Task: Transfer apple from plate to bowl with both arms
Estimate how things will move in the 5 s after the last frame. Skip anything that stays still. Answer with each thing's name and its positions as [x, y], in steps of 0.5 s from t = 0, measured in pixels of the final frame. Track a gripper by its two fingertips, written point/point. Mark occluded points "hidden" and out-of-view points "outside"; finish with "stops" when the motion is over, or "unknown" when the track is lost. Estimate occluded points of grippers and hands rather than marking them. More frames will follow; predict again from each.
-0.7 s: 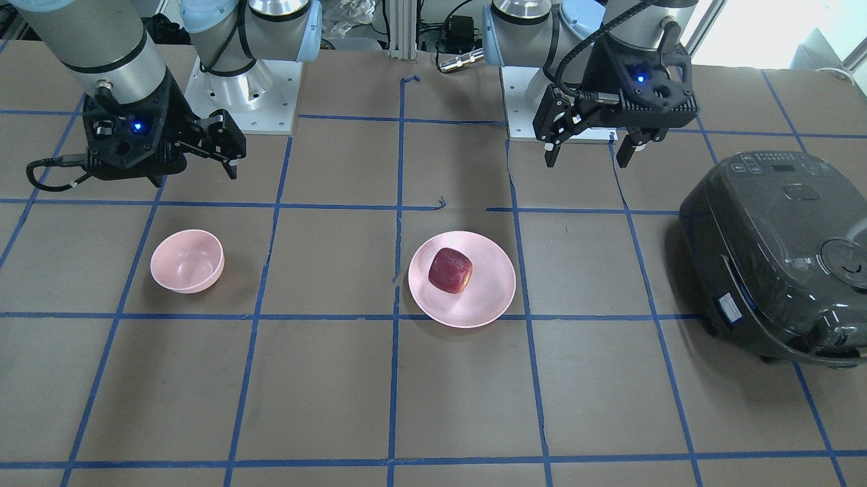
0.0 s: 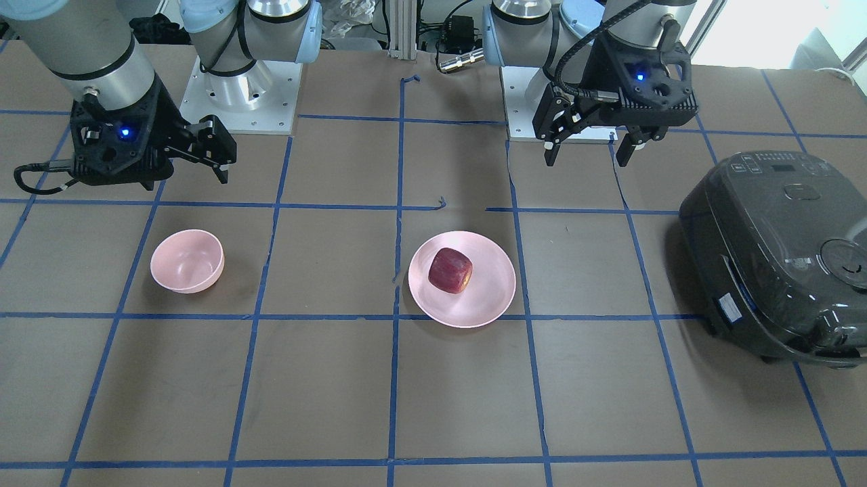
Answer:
red apple: [450, 271] [450, 271] [450, 271] [450, 271] [450, 271] [450, 271] [450, 271] [449, 274] [449, 278] [431, 274] [410, 267]
small pink bowl: [187, 261] [187, 261] [187, 261] [187, 261] [187, 261] [187, 261] [187, 261] [187, 261] [187, 261] [187, 261] [206, 262]
robot's left gripper: [617, 167]/[552, 167] [615, 165]/[551, 165] [613, 162]/[549, 163] [600, 177]/[538, 179] [542, 228]/[486, 231] [479, 267]/[428, 266] [467, 279]/[421, 271] [467, 279]/[433, 272] [470, 286]/[433, 280] [455, 281]/[415, 282] [419, 261]/[376, 266]
robot's right gripper: [223, 179]/[155, 185] [209, 178]/[141, 182] [214, 173]/[147, 179] [238, 171]/[173, 181] [242, 160]/[177, 169] [212, 187]/[146, 194] [126, 235]/[64, 241] [133, 266]/[78, 267] [174, 269]/[128, 269] [185, 271]/[147, 271] [172, 273]/[166, 273]

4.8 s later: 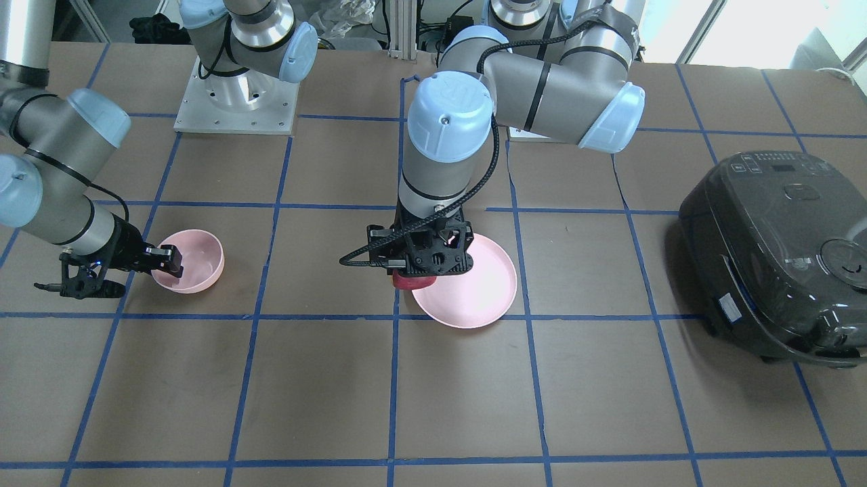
red apple: [415, 269] [405, 265] [395, 260] [385, 255] [377, 251] [369, 247] [357, 249] [343, 258] [336, 262] stops
small pink bowl: [187, 261] [230, 262] [272, 264] [311, 265] [322, 265] [332, 264] stops
robot's left gripper: [434, 271]/[392, 274] [409, 255]/[366, 260] [405, 255]/[362, 260] [405, 254]/[362, 259] [404, 252]/[361, 257] [397, 249]/[354, 254] [364, 246]/[325, 253] [347, 259]/[311, 268] [353, 257]/[315, 264] [366, 244]/[310, 248] [456, 200]/[391, 196]
robot's right gripper: [183, 272]/[155, 272] [169, 276]/[167, 275] [226, 277]/[223, 277] [289, 267]/[287, 267] [315, 262]/[311, 262] [302, 272]/[265, 271] [247, 272]/[197, 267] [199, 269]/[139, 262] [180, 263]/[116, 255] [178, 243]/[110, 235] [215, 226]/[145, 223]

